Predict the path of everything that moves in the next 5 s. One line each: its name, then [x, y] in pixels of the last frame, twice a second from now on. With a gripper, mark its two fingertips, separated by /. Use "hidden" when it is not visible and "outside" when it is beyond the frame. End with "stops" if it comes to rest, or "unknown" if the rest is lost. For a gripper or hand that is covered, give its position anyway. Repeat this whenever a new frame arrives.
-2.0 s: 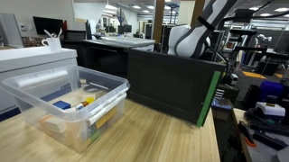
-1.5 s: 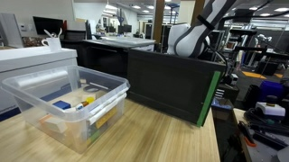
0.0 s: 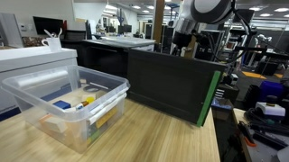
green snack bag: hidden hidden hidden [154, 28] [145, 27] [137, 28] [135, 35] stops
robot gripper: [171, 64]/[173, 64] [170, 54]/[172, 53] [170, 43]/[171, 42] [167, 34]/[169, 33] [157, 32]/[159, 32] [148, 31]/[150, 30] [145, 33]/[146, 33] [142, 32]/[144, 33] [146, 34]/[147, 34] [155, 36]/[156, 37] [160, 43]/[164, 47]

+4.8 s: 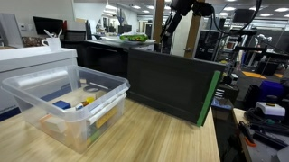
black microwave door with green handle: [172, 86] [172, 86] [172, 86] [172, 85] [171, 82] [170, 79] [167, 76] [163, 74] [159, 72] [157, 71] [155, 71]
robot gripper: [161, 38]/[163, 40] [159, 50]/[166, 55] [157, 51]/[172, 56] [160, 54]/[180, 59] [170, 55]/[190, 60] [180, 56]/[200, 61] [185, 56]/[201, 61] [187, 55]/[196, 60] [189, 54]/[191, 60] [184, 53]/[185, 58] [178, 52]/[179, 56]

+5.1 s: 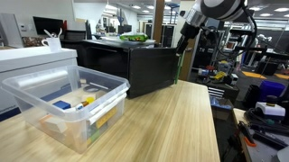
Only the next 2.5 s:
black microwave door with green handle: [154, 71] [151, 70] [147, 69] [144, 68] stops
robot gripper: [177, 52]/[177, 56] [171, 52]/[171, 56] [162, 53]/[161, 56] [155, 54]/[153, 57] [152, 54]/[150, 56] [151, 54]/[149, 56]

